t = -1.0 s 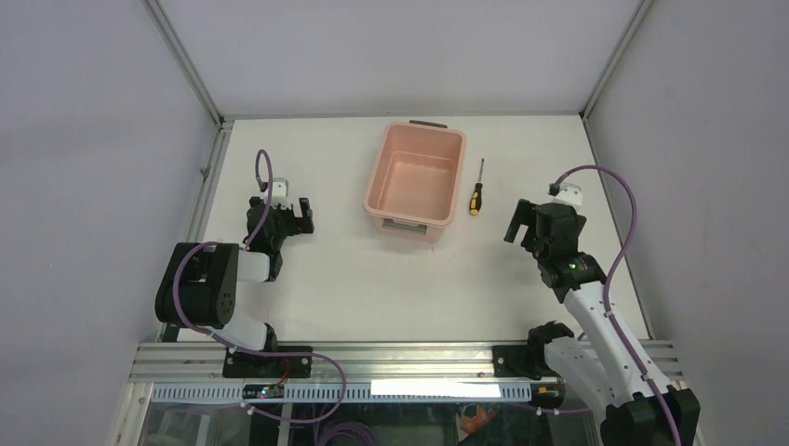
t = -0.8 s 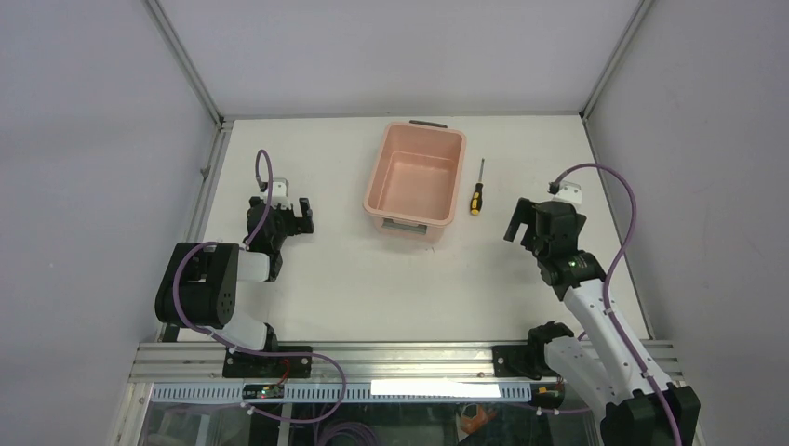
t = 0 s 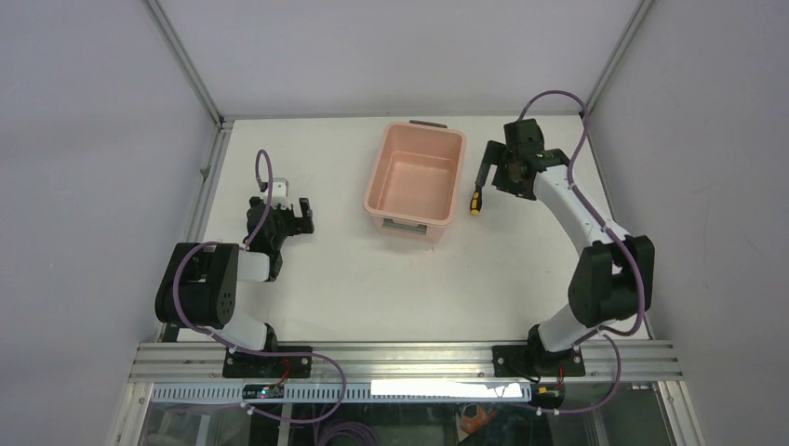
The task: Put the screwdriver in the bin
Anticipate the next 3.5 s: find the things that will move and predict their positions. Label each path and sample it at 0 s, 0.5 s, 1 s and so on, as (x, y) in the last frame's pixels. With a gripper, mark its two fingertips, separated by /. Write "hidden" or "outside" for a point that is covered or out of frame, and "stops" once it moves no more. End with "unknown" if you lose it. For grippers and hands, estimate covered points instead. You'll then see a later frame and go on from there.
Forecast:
yellow and black screwdriver: (477, 189) (477, 189) (478, 187) (487, 167) (435, 164) (411, 175) (416, 193) (422, 196)
robot's right gripper: (483, 182)/(516, 193) (469, 196)/(491, 201) (477, 194)/(480, 194) (488, 170)/(492, 171) (428, 156)/(433, 155) (411, 182)/(415, 182) (413, 203)/(425, 203) (400, 167)/(432, 166)

